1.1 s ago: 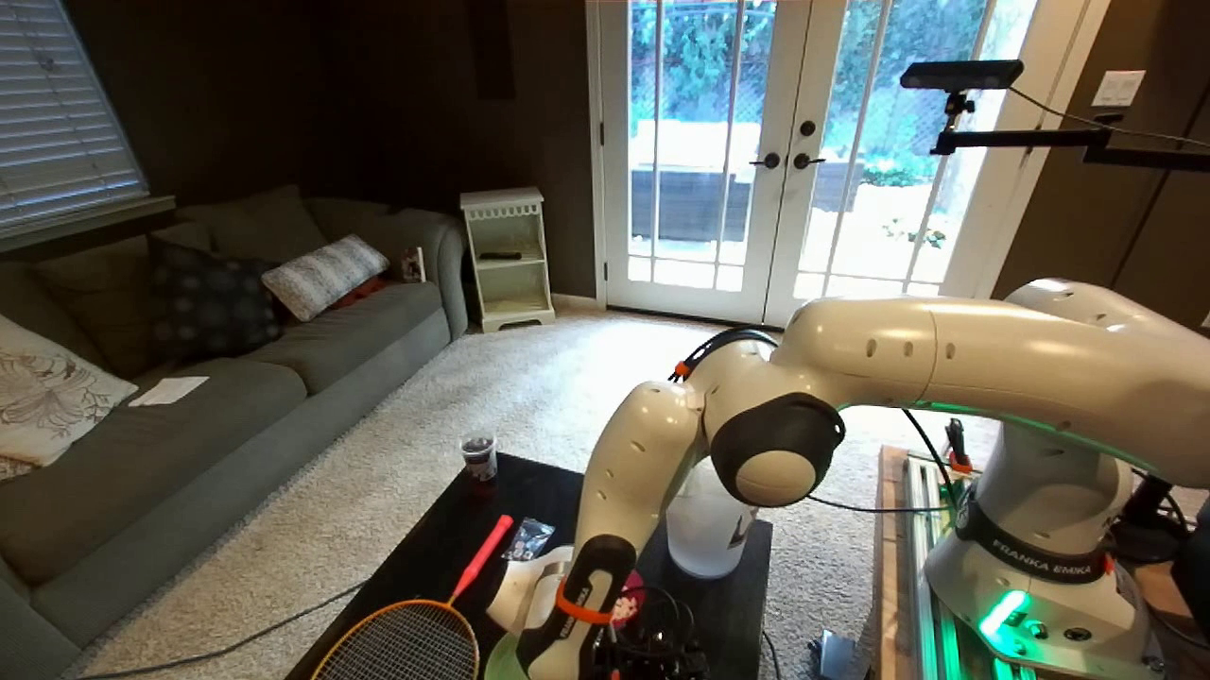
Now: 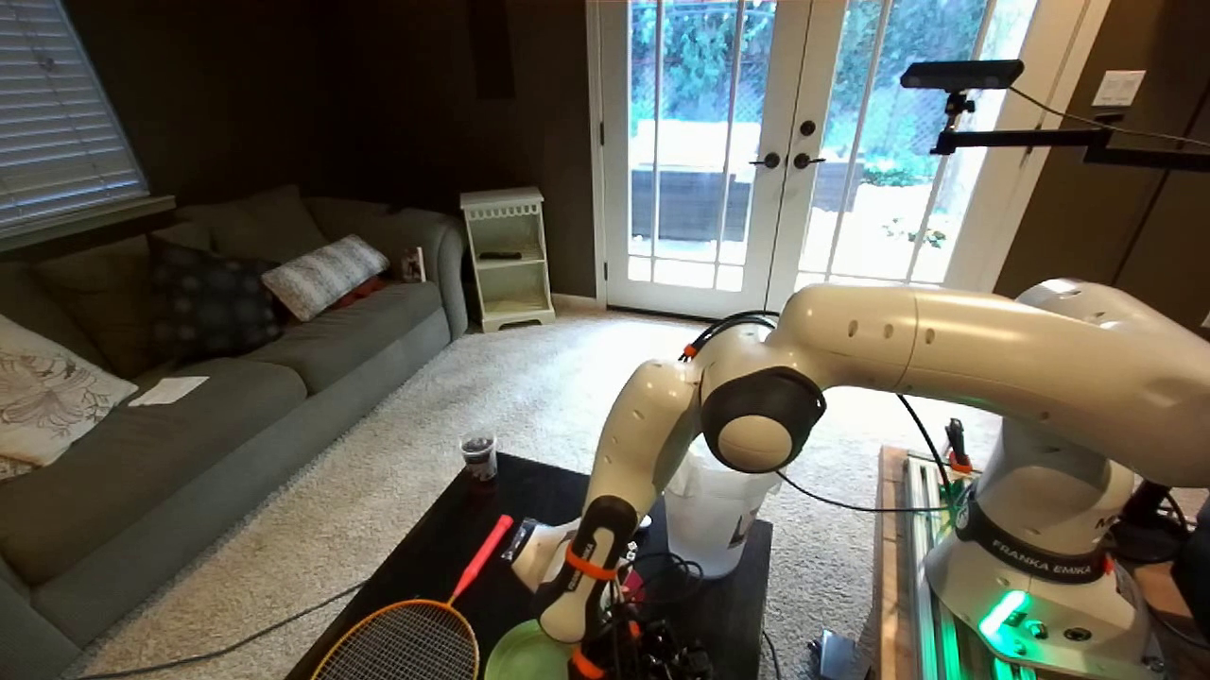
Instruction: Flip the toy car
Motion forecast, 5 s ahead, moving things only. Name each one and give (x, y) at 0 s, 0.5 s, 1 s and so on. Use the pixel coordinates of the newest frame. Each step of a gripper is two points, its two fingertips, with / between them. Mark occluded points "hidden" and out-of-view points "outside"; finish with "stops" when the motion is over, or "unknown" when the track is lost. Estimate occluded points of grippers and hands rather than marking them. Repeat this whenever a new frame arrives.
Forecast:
gripper: (683, 666)/(671, 675) (679, 677)/outside outside outside outside outside outside outside outside outside outside

